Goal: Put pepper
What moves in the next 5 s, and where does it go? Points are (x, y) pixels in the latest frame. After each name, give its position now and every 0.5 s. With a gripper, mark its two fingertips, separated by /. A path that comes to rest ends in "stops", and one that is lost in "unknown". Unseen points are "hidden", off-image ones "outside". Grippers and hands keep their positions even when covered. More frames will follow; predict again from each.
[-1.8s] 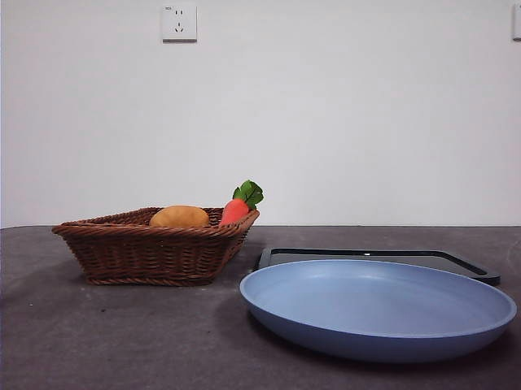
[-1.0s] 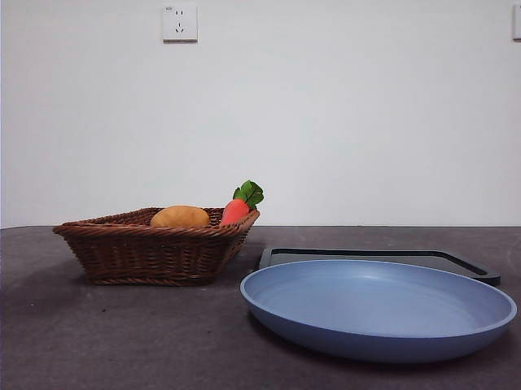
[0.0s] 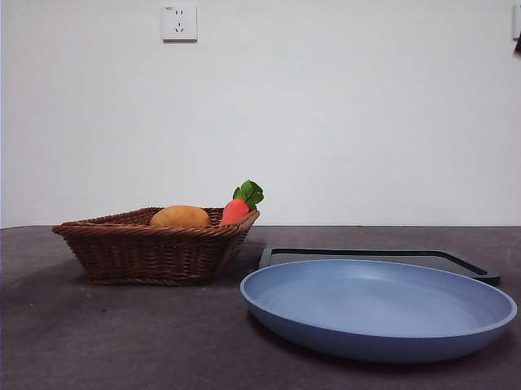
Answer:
blue plate: (378, 310) (378, 310) (378, 310) (380, 291) (409, 182) (425, 121) (427, 112) (427, 112) (426, 112) (415, 117) (376, 153)
green pepper: hidden hidden hidden hidden hidden hidden hidden hidden hidden (184, 141) (247, 121)
left gripper: outside outside outside outside (107, 124)/(157, 104) (120, 180)/(171, 167) (133, 241)/(186, 235) (134, 253)/(187, 249) (141, 255)/(175, 252) (152, 189)/(180, 191) (216, 131)/(249, 132)
right gripper: outside (441, 239)/(487, 256) (446, 288)/(476, 290) (449, 266)/(464, 263) (486, 152)/(495, 153) (506, 96)/(515, 99) (507, 87)/(517, 91) (507, 87)/(517, 91) (507, 86)/(516, 91) (497, 95)/(506, 98) (456, 142)/(467, 145)

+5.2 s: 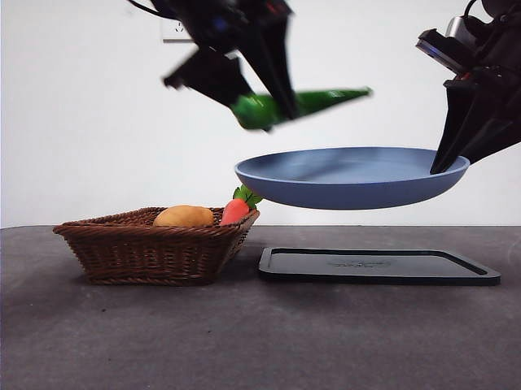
blue plate: (352, 177) (349, 177) (348, 179) (372, 224) (369, 250) stops
green pepper: (293, 106) (327, 167) (329, 169) (361, 218) (360, 243) stops
left gripper: (260, 119)/(293, 119) (282, 168)/(325, 170) (288, 106)/(323, 88) outside outside outside outside outside outside outside outside
right gripper: (431, 173)/(443, 175) (430, 171)/(441, 174) (427, 173)/(438, 178) (442, 222)/(450, 229) (439, 227)/(455, 236) (447, 184)/(475, 199) outside outside outside outside outside

